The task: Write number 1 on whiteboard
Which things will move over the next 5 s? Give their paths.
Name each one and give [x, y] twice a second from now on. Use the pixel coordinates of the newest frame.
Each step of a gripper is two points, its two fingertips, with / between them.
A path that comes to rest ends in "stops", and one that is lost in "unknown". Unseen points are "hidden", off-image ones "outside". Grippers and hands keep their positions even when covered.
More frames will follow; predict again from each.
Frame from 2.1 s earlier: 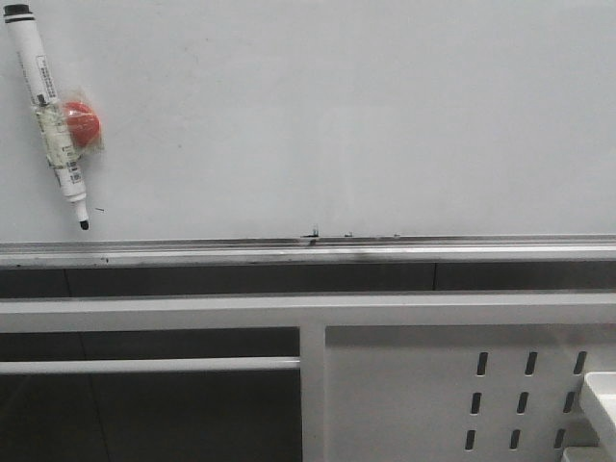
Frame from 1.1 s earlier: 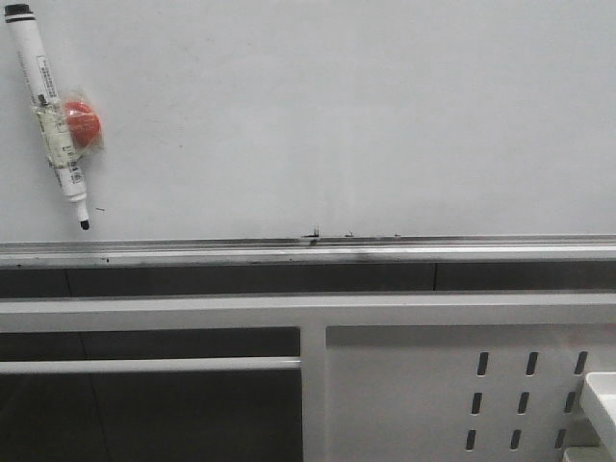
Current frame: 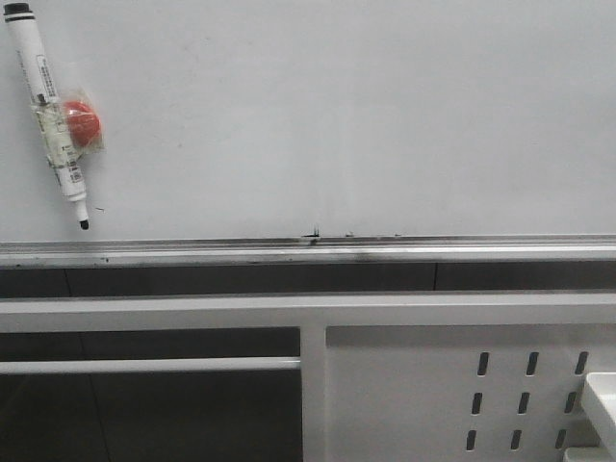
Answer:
white marker with taped red magnet: [52, 115] [52, 115] [52, 115] [52, 115] [52, 115] [52, 115] [58, 115] [57, 115] [66, 117] [128, 125] [190, 133]
left gripper: outside outside outside outside outside outside outside outside [103, 203]/[71, 195] [161, 222]/[127, 209] [219, 241]/[183, 223]

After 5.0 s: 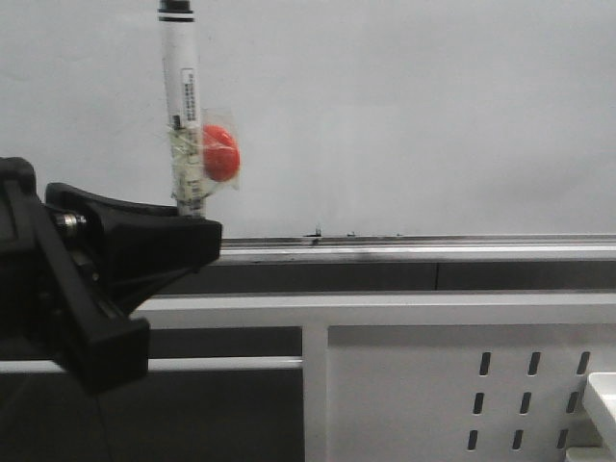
white marker with taped red magnet: [190, 133] [294, 156] [398, 179] [398, 152] [395, 172] [412, 166] [423, 155] [441, 106] [440, 27] [425, 2] hidden
left gripper: [219, 241]/[183, 223] [266, 265]/[238, 229] [313, 289]/[294, 234] [321, 269]/[303, 213] [306, 276]/[292, 222] [321, 265]/[306, 211] [329, 253]/[313, 198] outside outside outside outside
right gripper: outside outside outside [502, 158]/[515, 75] [460, 128]/[485, 63] [469, 134]/[480, 83] [481, 126]/[490, 81] [496, 112]/[507, 72] outside outside outside

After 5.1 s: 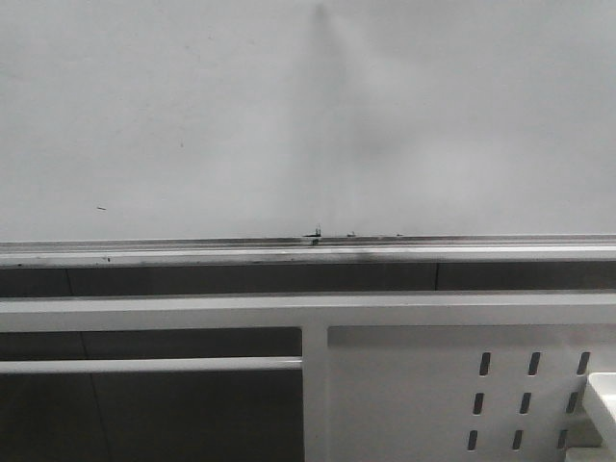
white marker with taped red magnet: hidden [401, 70] [389, 71] [434, 126] [360, 163] [331, 148] [301, 133] [296, 130] [233, 70] [179, 68] [131, 84]
left gripper: outside outside outside [212, 234]/[198, 191] [224, 252]/[188, 164] [250, 250]/[214, 176] [276, 248]/[239, 188] [280, 244]/[244, 189] [234, 181]/[199, 147] [210, 168]/[169, 153] [196, 171]/[147, 173]
right gripper: outside [435, 46]/[439, 26] [443, 34]/[439, 5] [486, 74]/[476, 37] [402, 114]/[398, 65] [371, 98]/[365, 55] [339, 82]/[332, 45] [334, 82]/[327, 45] outside outside outside

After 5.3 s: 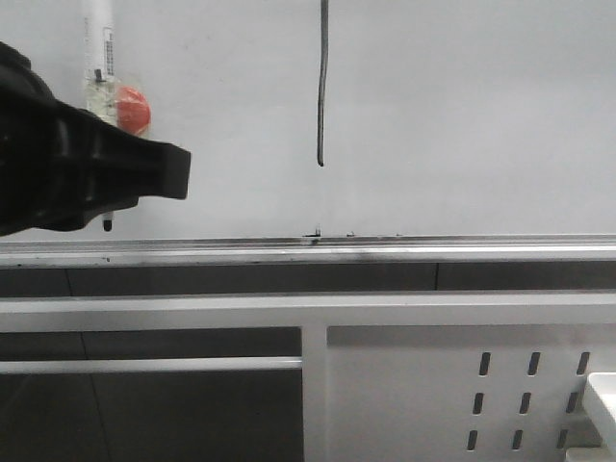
white marker with taped red magnet: [103, 93] [82, 94] [97, 108] [98, 105] [98, 102] [94, 95] stops
left gripper: [187, 173]/[133, 186] [171, 143]/[119, 177] [188, 166]/[132, 186] [190, 162]/[133, 183] [192, 159]/[135, 180] [195, 149]/[135, 173] [198, 145]/[138, 170] [183, 138]/[142, 147] [137, 116]/[115, 95] [99, 98]/[94, 53] outside

